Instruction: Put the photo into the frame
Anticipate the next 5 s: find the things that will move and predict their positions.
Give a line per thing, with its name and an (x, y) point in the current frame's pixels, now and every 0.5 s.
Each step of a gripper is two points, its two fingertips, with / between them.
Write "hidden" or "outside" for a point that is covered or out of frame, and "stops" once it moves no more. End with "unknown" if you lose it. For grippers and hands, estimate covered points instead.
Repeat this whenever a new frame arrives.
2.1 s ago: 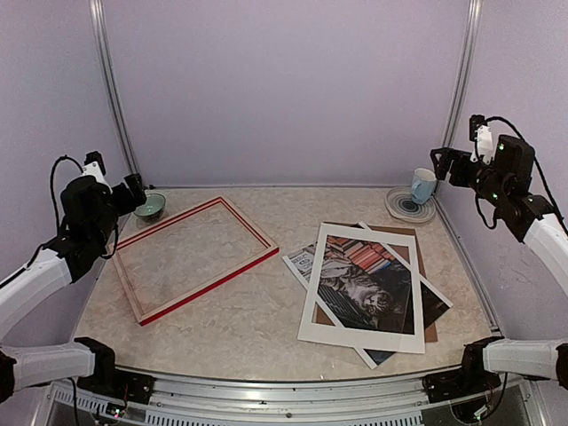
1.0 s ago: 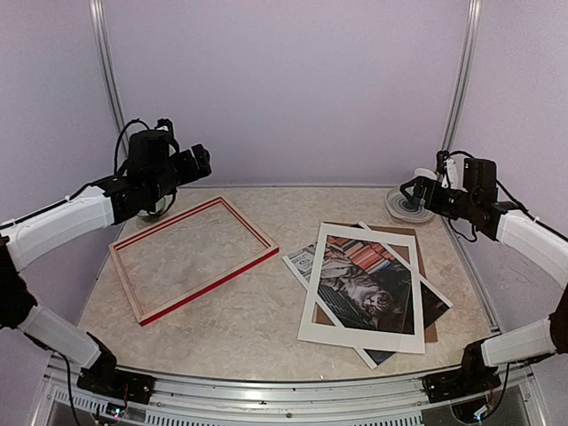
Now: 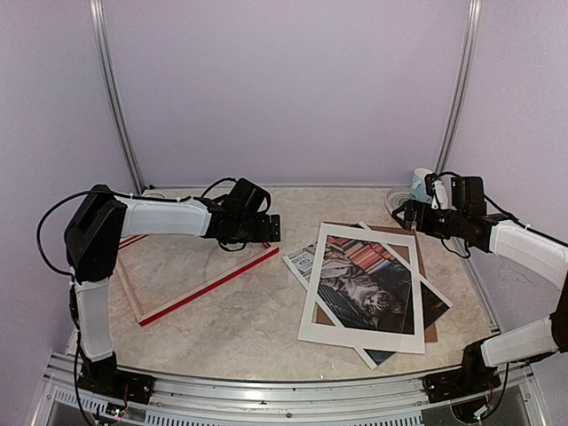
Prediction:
robot's left gripper: (247, 234)/(279, 231) (252, 250)/(282, 248) (233, 260)/(259, 263) (221, 267)/(244, 274) (216, 273)/(233, 279) (216, 275)/(232, 280) (219, 276)/(232, 278) (209, 272)/(235, 274) (190, 282)/(224, 282) (188, 293)/(222, 289) (196, 300)/(229, 295)
robot's right gripper: (393, 214)/(417, 221) (391, 215)/(416, 222) (382, 221)/(407, 227) (336, 222)/(361, 221) (287, 237)/(313, 230) (290, 237)/(317, 229) (293, 239)/(321, 231) (287, 253)/(313, 244) (262, 261)/(284, 253) (256, 275)/(277, 268) (249, 272)/(269, 266)

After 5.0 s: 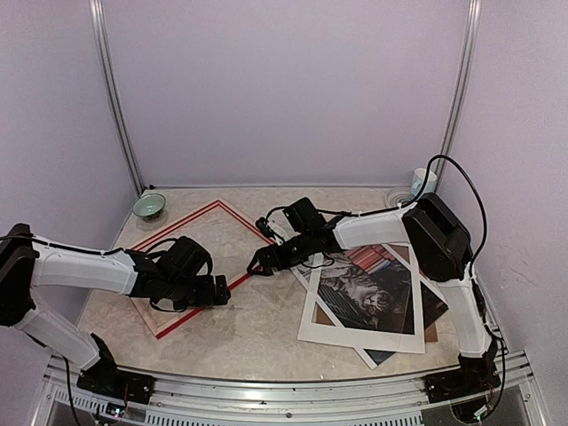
red wooden picture frame: (194, 260) (195, 265) (195, 271) (199, 272) (199, 272) (199, 273) (200, 279) stops
robot's left gripper: (197, 300)/(230, 295) (211, 304)/(244, 301) (228, 302)/(260, 299) (232, 297)/(265, 294) (223, 293)/(256, 289) (227, 307)/(260, 305) (246, 305)/(278, 303) (247, 300)/(280, 299) (248, 269)/(283, 270) (280, 258)/(314, 260) (284, 267)/(316, 269)
robot's right gripper: (249, 272)/(269, 265) (246, 267)/(267, 260) (246, 258)/(267, 252) (252, 257)/(273, 252) (257, 263)/(278, 258) (251, 259)/(273, 255) (246, 255)/(267, 251) (249, 255)/(270, 250) (299, 246)/(321, 245) (347, 250)/(370, 255) (378, 263)/(401, 275)

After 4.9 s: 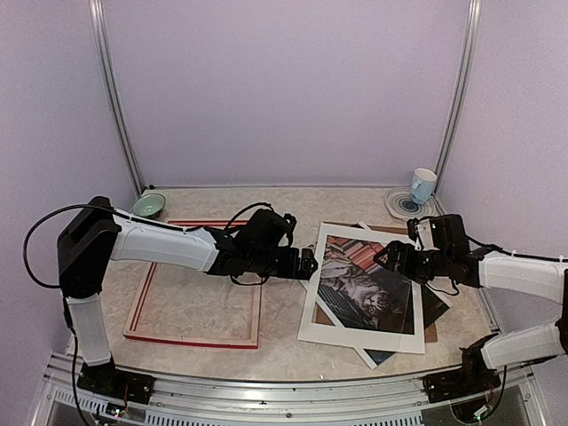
robot's left gripper: (284, 265)/(317, 267) (285, 270)/(317, 272) (287, 269)/(319, 271) (286, 271)/(318, 272) (285, 272)/(316, 272) (287, 275)/(317, 275) (292, 278)/(321, 277) (294, 280)/(322, 277) (292, 283)/(319, 278) (294, 280)/(319, 274) (297, 275)/(321, 269)
robot's right gripper: (375, 257)/(398, 268) (383, 273)/(406, 286) (389, 275)/(413, 290) (388, 283)/(412, 298) stops

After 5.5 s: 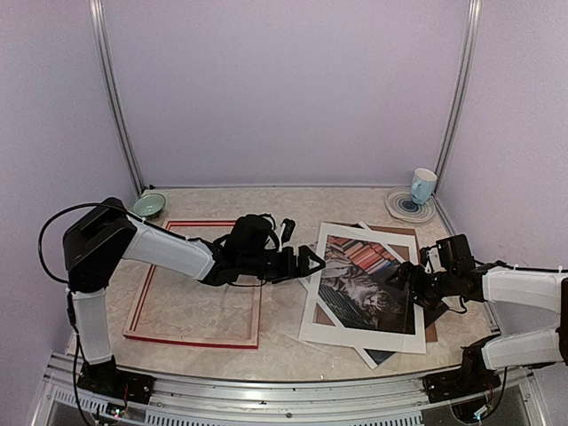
clear plastic sheet: (352, 283) (354, 282) (355, 281) (354, 281) (353, 281) (353, 283) (352, 284) (336, 278) (316, 276) (306, 272) (302, 268)
white mat board: (366, 287) (367, 287) (367, 288) (367, 288) (367, 288) (367, 288) (367, 287) (361, 284) (354, 282) stops
robot's left gripper: (301, 272)/(324, 266) (304, 270)/(326, 262) (305, 273)/(325, 264) (311, 269)/(327, 258) (313, 269)/(326, 257) (311, 274)/(322, 267) (312, 276)/(314, 275) (299, 261)/(300, 261) (278, 264)/(280, 263) (273, 258)/(274, 257) (275, 249)/(276, 248)
robot's right gripper: (387, 281)/(409, 297) (388, 281)/(410, 296) (390, 277)/(413, 292) (387, 281)/(410, 295) (386, 274)/(407, 288) (386, 274)/(406, 288) (385, 274)/(406, 288) (385, 274)/(406, 288) (381, 264)/(400, 279) (371, 265)/(387, 281) (362, 264)/(375, 282)

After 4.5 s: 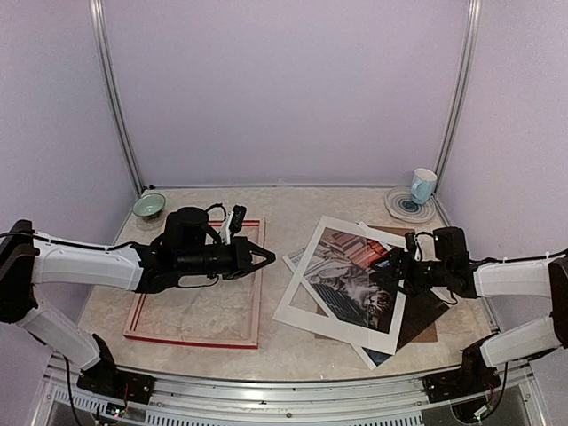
clear plastic sheet: (306, 272) (302, 268) (300, 267) (300, 268) (299, 270) (297, 271) (296, 272) (296, 272) (296, 274) (295, 277) (291, 282)
robot's left gripper: (273, 258)/(274, 257) (275, 249)/(276, 248) (275, 247)/(276, 246) (272, 248)/(273, 248) (259, 256)/(260, 255) (255, 260)/(258, 258) (250, 264)/(255, 260) (249, 264)/(254, 260) (248, 266)/(253, 262) (245, 270)/(253, 264) (226, 265)/(241, 253)
robot's right gripper: (371, 265)/(387, 281) (362, 264)/(375, 282) (353, 268)/(365, 287) (349, 268)/(355, 286) (354, 265)/(354, 282) (354, 265)/(354, 278) (354, 267)/(353, 273) (350, 261)/(348, 268) (341, 264)/(340, 270) (337, 272)/(337, 272) (334, 271)/(334, 271)

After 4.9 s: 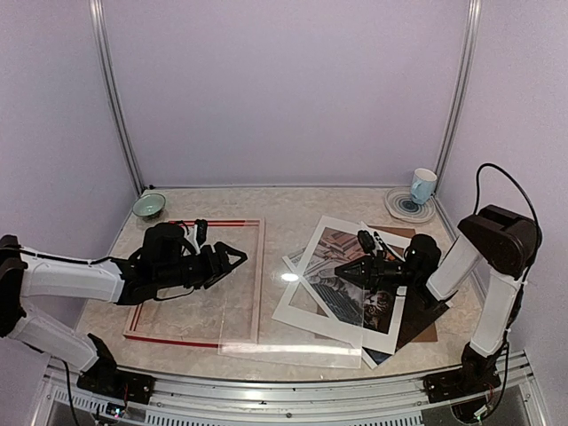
clear plastic sheet: (293, 284) (282, 273) (274, 262) (266, 251) (244, 252) (221, 253) (211, 259) (210, 269) (210, 277) stops
robot's left gripper: (230, 268)/(245, 256) (196, 262)/(219, 245) (151, 274)/(174, 251) (128, 280)/(149, 256) (137, 286)/(157, 263) (140, 277)/(158, 255) (119, 260)/(132, 233) (125, 276)/(139, 250) (126, 275)/(141, 249) stops
robot's right gripper: (335, 272)/(335, 272) (321, 255)/(321, 255) (305, 247)/(305, 247) (301, 232)/(301, 232) (280, 212)/(280, 212) (266, 217)/(266, 217) (245, 234)/(245, 234) (225, 242)/(225, 242) (229, 257)/(229, 257) stops

